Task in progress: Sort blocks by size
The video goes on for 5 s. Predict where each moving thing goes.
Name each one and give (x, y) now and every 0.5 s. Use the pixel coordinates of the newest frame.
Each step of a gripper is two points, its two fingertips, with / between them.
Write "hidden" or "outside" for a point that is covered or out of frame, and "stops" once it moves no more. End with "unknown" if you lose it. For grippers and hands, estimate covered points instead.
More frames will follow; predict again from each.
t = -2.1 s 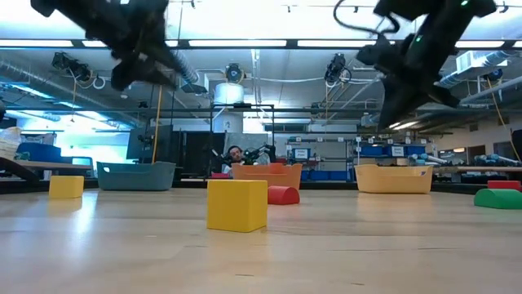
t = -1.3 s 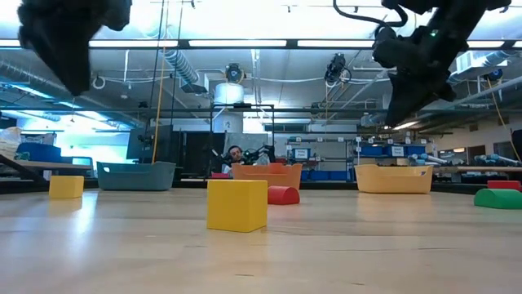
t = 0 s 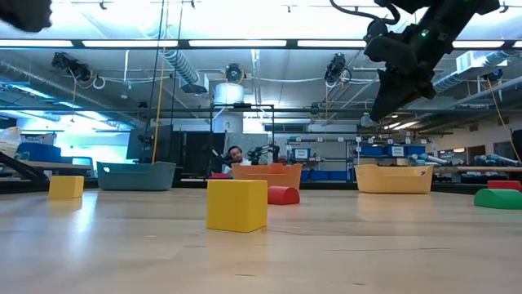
blue block: hidden hidden hidden hidden (160, 57) (151, 117) (145, 155) hidden hidden hidden hidden
robot's left gripper: outside outside outside outside (166, 66)/(169, 57) (159, 119)/(162, 118) (143, 152)/(151, 152) (145, 149)/(155, 149) (129, 121)/(139, 120) (105, 125)/(103, 124) (65, 175)/(56, 173)
robot's right gripper: (373, 120)/(373, 121) (370, 119)/(370, 119) (370, 119)/(370, 119) (371, 119)/(371, 119) (363, 113)/(363, 113) (350, 105)/(350, 106) (348, 110)/(349, 110) stops

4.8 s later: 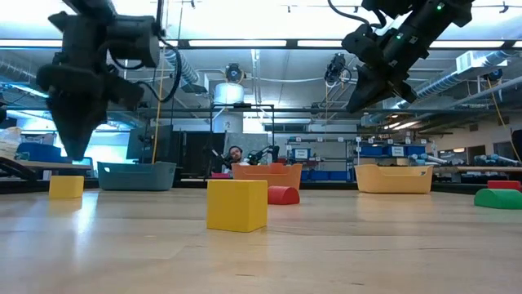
yellow cube: (66, 187) (66, 187) (88, 178) (143, 155) (216, 122) (289, 90) (338, 77) (349, 80) (348, 79) (349, 76) (352, 72)
robot's left gripper: (76, 160)/(70, 157) (75, 184)/(66, 183) (67, 196)/(60, 196) (181, 139)/(184, 133) (219, 126)/(226, 120) (288, 94)/(294, 81) (354, 81)/(358, 66) (355, 87)/(360, 71) (356, 86)/(360, 69) (356, 82)/(360, 65) (357, 77)/(361, 60)
robot's right gripper: (348, 112)/(349, 112) (348, 111)/(349, 112) (348, 113)/(349, 113) (353, 122)/(353, 122) (355, 102)/(356, 103) (354, 102)/(355, 105) (345, 76)/(343, 84) (343, 74)/(342, 79) stops

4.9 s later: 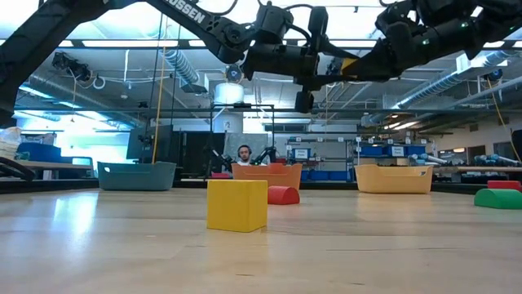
yellow cube: (350, 69) (359, 87) (369, 104) (376, 124) (380, 145) (384, 166) (385, 171) stops
robot's left gripper: (358, 76)/(361, 59) (357, 80)/(361, 63) (347, 92)/(355, 72) (330, 84)/(337, 71) (309, 69)/(314, 60) (253, 77)/(259, 70) (235, 87)/(240, 80) (226, 68)/(231, 64) (217, 31)/(223, 19) (203, 5)/outside (202, 4)/outside
robot's right gripper: (342, 73)/(341, 77) (341, 74)/(341, 76) (349, 96)/(352, 99) (373, 132)/(381, 135) (377, 168)/(390, 171) (373, 150)/(391, 156) (369, 114)/(384, 123) (408, 115)/(425, 123) outside outside outside

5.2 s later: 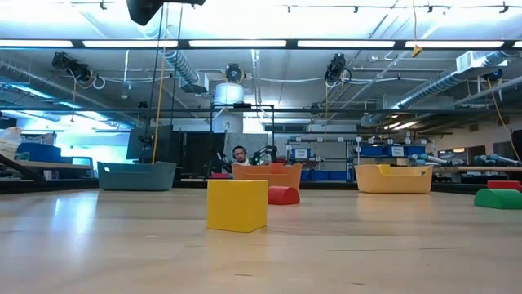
robot's left gripper: (204, 1)/outside (204, 1)/outside (218, 14)/outside (263, 6)/(271, 3) outside (268, 2)/outside (269, 5)/(274, 4) (271, 7)/(273, 7) (270, 6)/(274, 5) (268, 6)/(276, 4) (264, 4)/(272, 4)
robot's right gripper: outside outside (455, 68)/(455, 80) outside/(321, 1) outside outside outside/(267, 1) stops

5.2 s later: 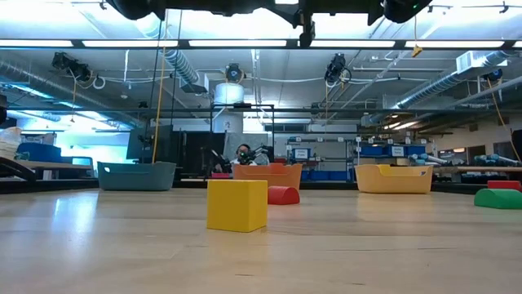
green block: hidden hidden hidden hidden (246, 16) (233, 33) (178, 86) (140, 134) (139, 167) hidden hidden
robot's left gripper: (268, 0)/outside outside outside outside (258, 19)/(264, 19) (233, 52)/(240, 53) (175, 102)/(183, 103) (135, 140)/(144, 141) (131, 147)/(143, 149) (136, 146)/(148, 148) (144, 147)/(156, 148)
robot's right gripper: outside/(265, 4) outside/(264, 2) outside/(264, 4) outside/(262, 6) outside/(281, 13) (298, 31)/(306, 52) (303, 44)/(310, 62) (303, 42)/(309, 60) (302, 33)/(308, 54) (332, 74)/(343, 89) (437, 118)/(456, 120)

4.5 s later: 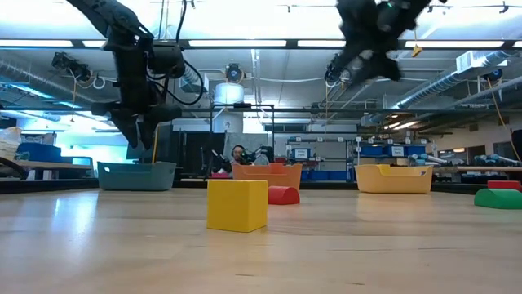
red cube: (504, 190) (504, 190) (504, 190) (509, 190) (515, 190) (519, 190) (519, 190) (520, 189) (455, 154) (386, 119) (390, 138)
robot's left gripper: (136, 146)/(148, 148) (144, 147)/(156, 148) (181, 120)/(189, 117) (215, 63)/(221, 54) (219, 49)/(223, 37) (225, 40)/(228, 27) (227, 42)/(231, 29) stops
robot's right gripper: (332, 74)/(343, 89) (437, 118)/(456, 120) (485, 166)/(499, 162) (506, 190)/(512, 186) (493, 189)/(493, 187) (509, 183)/(506, 179) (507, 196)/(518, 192) outside (456, 168)/(464, 169) (373, 124)/(385, 125) (389, 167)/(403, 166)

